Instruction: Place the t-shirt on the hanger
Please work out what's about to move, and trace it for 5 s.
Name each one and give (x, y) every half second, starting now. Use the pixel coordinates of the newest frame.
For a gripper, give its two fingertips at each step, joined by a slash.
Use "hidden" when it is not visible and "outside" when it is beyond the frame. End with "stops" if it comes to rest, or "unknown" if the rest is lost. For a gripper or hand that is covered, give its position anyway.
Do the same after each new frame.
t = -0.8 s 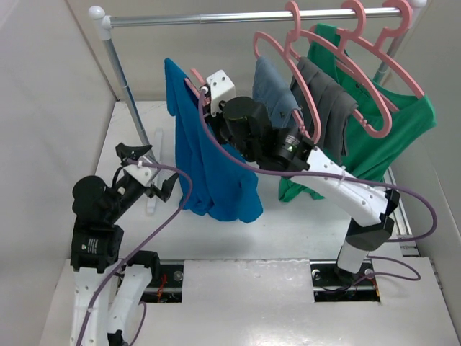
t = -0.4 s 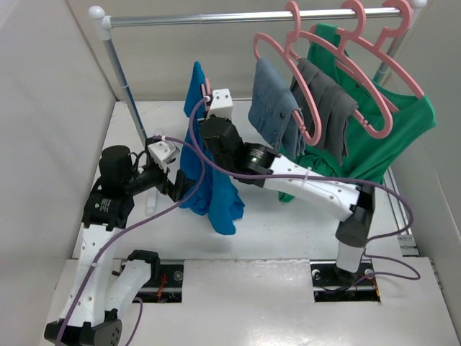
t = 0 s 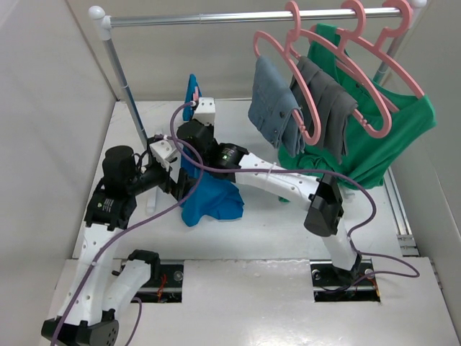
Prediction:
blue t-shirt: (205, 167) (205, 169) (200, 157) (197, 163) (193, 181) (192, 180) (189, 175) (177, 163) (169, 144) (162, 127) (162, 125)
pink t-shirt hanger: (195, 121) (193, 121) (194, 118) (187, 122) (187, 140) (186, 140) (180, 139) (163, 123) (150, 99) (141, 75) (143, 71)
robot's left gripper: (177, 158)/(198, 179) (178, 159)/(200, 176) (185, 162)/(188, 164) (179, 167)/(181, 168) (175, 167)/(178, 169) (174, 164)/(176, 165) (171, 164)/(173, 165) (145, 160)/(148, 161) (134, 144)/(137, 145) (128, 116)/(131, 117) (132, 113)/(135, 114)
robot's right gripper: (195, 128)/(197, 128) (189, 128)/(190, 128) (187, 123)/(189, 123) (181, 127)/(183, 127) (176, 133)/(191, 130) (177, 127)/(201, 120) (184, 124)/(205, 114) (203, 126)/(227, 116) (205, 127)/(229, 117) (207, 130)/(231, 120) (210, 134)/(235, 124)

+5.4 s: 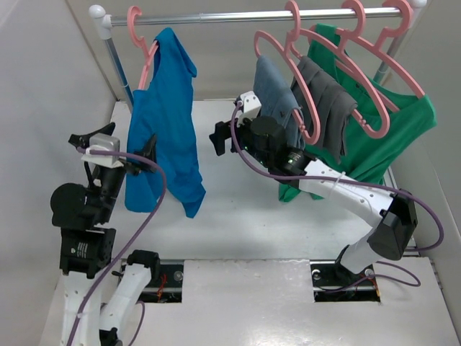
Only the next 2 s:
robot's left gripper: (116, 121)/(156, 132) (131, 177)/(164, 195) (149, 192)/(172, 213) (148, 194)/(171, 211) (146, 193)/(170, 208)
robot's right gripper: (210, 135)/(235, 124) (210, 150)/(233, 137) (222, 165)/(244, 152) (261, 174)/(285, 165) (309, 179)/(336, 180)

